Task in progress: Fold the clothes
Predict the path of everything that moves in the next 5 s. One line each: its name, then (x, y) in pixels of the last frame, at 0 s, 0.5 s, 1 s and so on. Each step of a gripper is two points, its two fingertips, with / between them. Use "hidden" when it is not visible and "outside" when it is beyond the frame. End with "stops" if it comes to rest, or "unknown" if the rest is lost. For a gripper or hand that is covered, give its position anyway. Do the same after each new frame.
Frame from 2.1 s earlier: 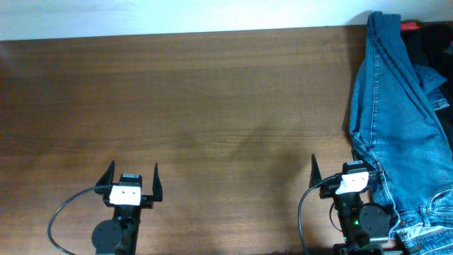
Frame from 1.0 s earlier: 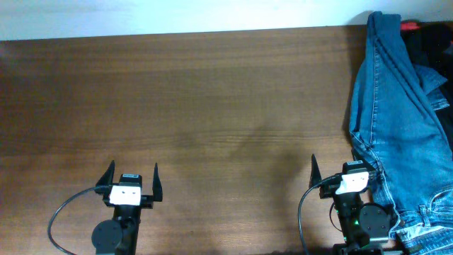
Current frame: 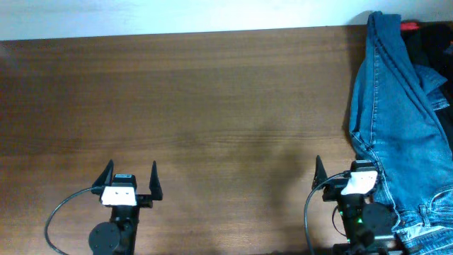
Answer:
blue jeans: (403, 138) (403, 138) (403, 138) (403, 138) (403, 138) (403, 138) (392, 130) (365, 110) (287, 124) stops
robot's left gripper: (116, 163)/(156, 165) (107, 143)/(150, 144) (113, 123)/(155, 124) (113, 115)/(154, 117) (113, 115)/(154, 117) (113, 112)/(154, 113) (113, 112)/(154, 113) (113, 111)/(154, 113) (117, 111)/(158, 114) (196, 147)/(227, 164) (222, 190)/(247, 215)
robot's right gripper: (319, 157)/(356, 155) (333, 158)/(375, 159) (391, 164)/(428, 191) (404, 189)/(422, 225) (395, 198)/(411, 232) (402, 201)/(418, 235) (400, 205)/(401, 205) (302, 111)/(307, 107) (292, 114)/(334, 97) (388, 109)/(436, 126) (396, 119)/(438, 142)

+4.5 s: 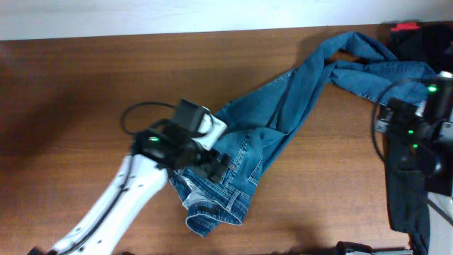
blue jeans: (287, 124) (287, 124) (287, 124) (287, 124) (287, 124) (287, 124) (287, 123) (253, 109) (223, 105) stops
robot's left gripper: (196, 147)/(227, 164) (222, 190)/(247, 215) (226, 210)/(226, 210) (208, 142)/(226, 153) (222, 187)/(241, 201) (226, 201)/(237, 208) (227, 195)/(227, 195) (120, 84)/(120, 84) (44, 85)/(73, 76) (107, 116)/(131, 109) (142, 156)/(163, 151)
robot's right gripper: (388, 109)/(436, 126) (396, 119)/(438, 142) (397, 120)/(437, 141) (397, 119)/(437, 142) (396, 119)/(438, 142) (396, 119)/(438, 142) (396, 119)/(438, 142) (396, 119)/(438, 142) (396, 120)/(438, 142) (392, 115)/(434, 137) (352, 105)/(387, 115)

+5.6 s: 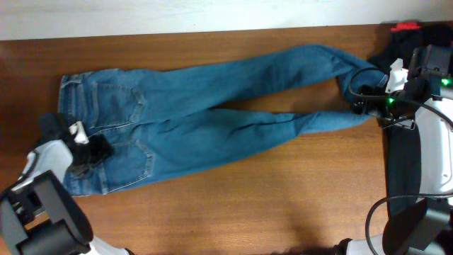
blue jeans: (195, 117) (193, 125) (193, 131) (193, 131) (193, 131) (193, 131) (205, 126) (221, 123) (217, 130) stops
robot's left gripper: (94, 164)/(113, 150) (74, 172)/(89, 154) (48, 173)/(64, 154) (73, 151)/(92, 137) (78, 154)/(98, 140) (78, 154)/(98, 140) (78, 153)/(97, 140) (50, 161)/(73, 147) (56, 156)/(78, 142) (21, 94)/(53, 79) (53, 94)/(76, 83)
robot's right gripper: (351, 106)/(386, 116) (368, 116)/(405, 129) (361, 124)/(394, 135) (348, 105)/(376, 114) (357, 75)/(387, 81) (348, 80)/(375, 85) (366, 66)/(366, 66) (415, 44)/(415, 44) (402, 78)/(402, 78) (401, 80)/(401, 80) (401, 82)/(401, 82)

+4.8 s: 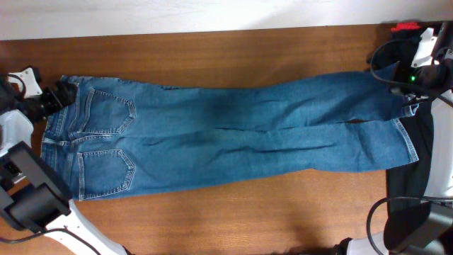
blue jeans: (215, 132) (215, 132) (214, 124) (214, 125) (214, 125) (214, 125) (200, 123) (205, 133) (200, 147) (196, 148) (192, 149)
robot's left gripper: (51, 99)/(75, 86) (69, 99)/(77, 95) (63, 84)/(66, 82) (55, 89)/(71, 76) (54, 83)/(75, 69) (72, 83)/(74, 82) (44, 68)/(44, 68) (43, 111)/(43, 111) (36, 138)/(36, 138) (31, 147)/(32, 145) (30, 147)/(31, 145)
robot's right gripper: (401, 81)/(401, 81) (401, 82)/(401, 82) (400, 65)/(400, 66) (396, 65)/(397, 65) (395, 64)/(395, 64) (394, 66)/(394, 66) (379, 83)/(379, 83) (402, 96)/(402, 96) (418, 131)/(418, 131) (424, 120)/(438, 127) (387, 124)/(397, 131)

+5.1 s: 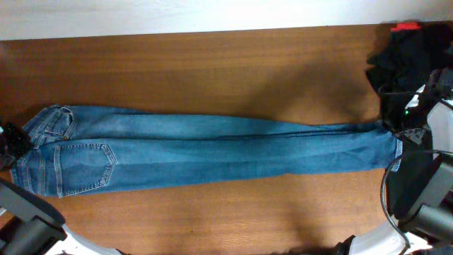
robot's right gripper: (383, 127)/(393, 134) (374, 133)/(388, 143) (368, 123)/(380, 135) (375, 130)/(376, 131) (372, 86)/(372, 86) (384, 137)/(387, 139) (397, 156)/(400, 157) (393, 114)/(425, 135) (389, 122)/(405, 134) (402, 82)/(402, 82) (401, 106)/(401, 106)

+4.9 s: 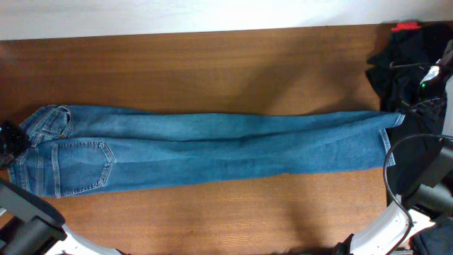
blue jeans: (195, 147) (193, 148) (191, 149) (191, 149) (192, 149) (193, 150) (193, 150) (192, 150) (190, 149) (183, 153) (172, 157)
robot's left gripper: (27, 145)/(29, 143) (26, 145)/(27, 143) (26, 145)/(27, 143) (25, 145)/(27, 143) (17, 156)/(29, 143) (10, 135)/(25, 118) (38, 137)/(46, 127) (57, 115)/(57, 114) (88, 137)/(88, 137) (62, 154)/(62, 154) (49, 162)/(49, 162)
robot's right gripper: (401, 110)/(401, 111) (404, 111)/(404, 111) (406, 152)/(416, 158) (399, 142)/(417, 154) (392, 137)/(408, 149) (392, 137)/(408, 149) (391, 137)/(408, 150) (391, 138)/(408, 150) (391, 138)/(408, 150) (381, 144)/(400, 159) (360, 142)/(378, 157)

